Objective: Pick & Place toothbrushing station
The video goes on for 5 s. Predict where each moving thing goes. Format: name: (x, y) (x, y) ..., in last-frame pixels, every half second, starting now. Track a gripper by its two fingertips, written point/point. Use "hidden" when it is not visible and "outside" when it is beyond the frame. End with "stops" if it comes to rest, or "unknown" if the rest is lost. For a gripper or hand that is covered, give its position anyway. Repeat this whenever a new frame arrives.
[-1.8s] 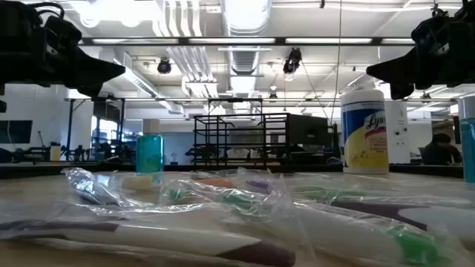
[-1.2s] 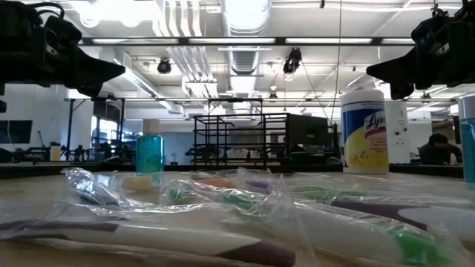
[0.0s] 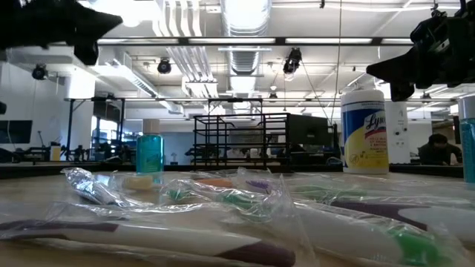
robot's left gripper: (124, 22)/(124, 21) (143, 29)/(143, 28) (157, 55)/(158, 52) (160, 92)/(163, 83) (157, 101)/(158, 93) (156, 102)/(147, 92) (154, 113)/(151, 105) (156, 113)/(155, 107) (152, 126)/(150, 121) (157, 125)/(156, 121) (155, 127)/(153, 124)

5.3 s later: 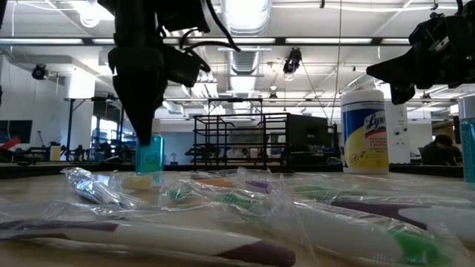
small blue mouthwash bottle: (150, 148) (155, 147) (156, 147) (156, 147) (160, 132) (165, 91) (193, 68) (231, 77) (243, 95) (240, 115) (238, 131)
robot's left gripper: (153, 135)/(152, 133) (155, 132)/(153, 126) (159, 128)/(158, 122) (163, 128)/(163, 124) (165, 116)/(163, 114) (166, 60)/(162, 57) (185, 49)/(182, 47) (232, 54)/(229, 52) (233, 76)/(230, 74) (233, 95)/(230, 94) (234, 109)/(231, 108)

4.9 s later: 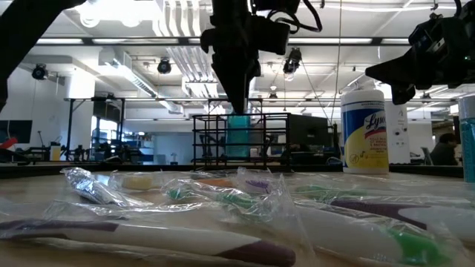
small blue mouthwash bottle: (238, 131) (238, 131) (241, 130) (237, 137) (234, 144) stops
robot's left gripper: (234, 108)/(231, 107) (235, 110)/(232, 109) (240, 103)/(237, 103) (235, 117)/(231, 117) (232, 124)/(229, 124) (236, 111)/(229, 110) (210, 46)/(203, 40) (152, 22)/(151, 21) (133, 57)/(133, 57) (111, 49)/(111, 49) (113, 60)/(111, 60)
robot's right gripper: (366, 72)/(366, 72) (366, 71)/(366, 72) (366, 71)/(366, 72) (366, 72)/(366, 72) (366, 72)/(366, 72) (366, 72)/(366, 72) (366, 72)/(366, 72) (366, 71)/(366, 72) (366, 67)/(366, 67) (367, 64)/(367, 64) (372, 45)/(372, 45)

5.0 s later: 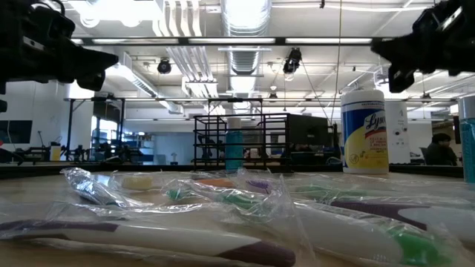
small blue mouthwash bottle: (470, 139) (470, 139) (470, 139) (470, 139) (470, 139) (470, 139) (470, 139) (471, 140) (454, 132) (363, 88) (299, 55)
robot's left gripper: (113, 60)/(111, 60) (114, 62)/(112, 61) (113, 64)/(112, 63) (114, 65)/(113, 65) (114, 65)/(114, 65) (114, 66)/(114, 65) (114, 68)/(114, 67) (114, 69)/(114, 68) (114, 69)/(114, 68) (116, 74)/(115, 73) (117, 74)/(116, 73)
robot's right gripper: (372, 45)/(372, 45) (386, 38)/(386, 38) (384, 11)/(384, 11) (438, 27)/(437, 27) outside/(443, 56) outside/(441, 97) outside/(447, 127) outside/(464, 129) (474, 116)/(448, 117) (368, 66)/(359, 71) (301, 30)/(301, 36)

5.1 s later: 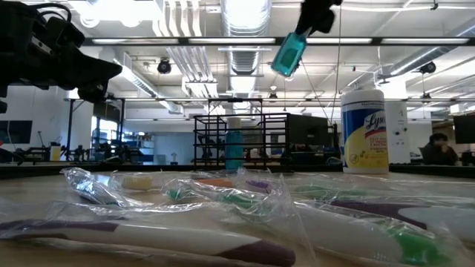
small blue mouthwash bottle: (291, 50) (258, 64) (254, 78) (252, 92) (252, 108) (253, 124) (254, 136) (251, 141) (247, 143) stops
robot's right gripper: (297, 34)/(297, 40) (260, 47)/(260, 51) (252, 59)/(252, 64) (254, 74)/(254, 78) (256, 88)/(256, 91) (251, 110)/(251, 112) (257, 122)/(256, 124) (253, 127)/(253, 128) (249, 129)/(248, 130) stops

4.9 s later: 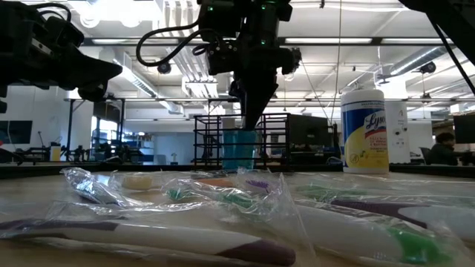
robot's right gripper: (248, 129)/(246, 130) (250, 129)/(248, 131) (249, 129)/(246, 131) (247, 119)/(244, 121) (260, 52)/(257, 59) outside (324, 40)/(324, 42) (340, 111)/(340, 111) (324, 121)/(324, 121) (310, 123)/(310, 124) (350, 136)/(354, 141)

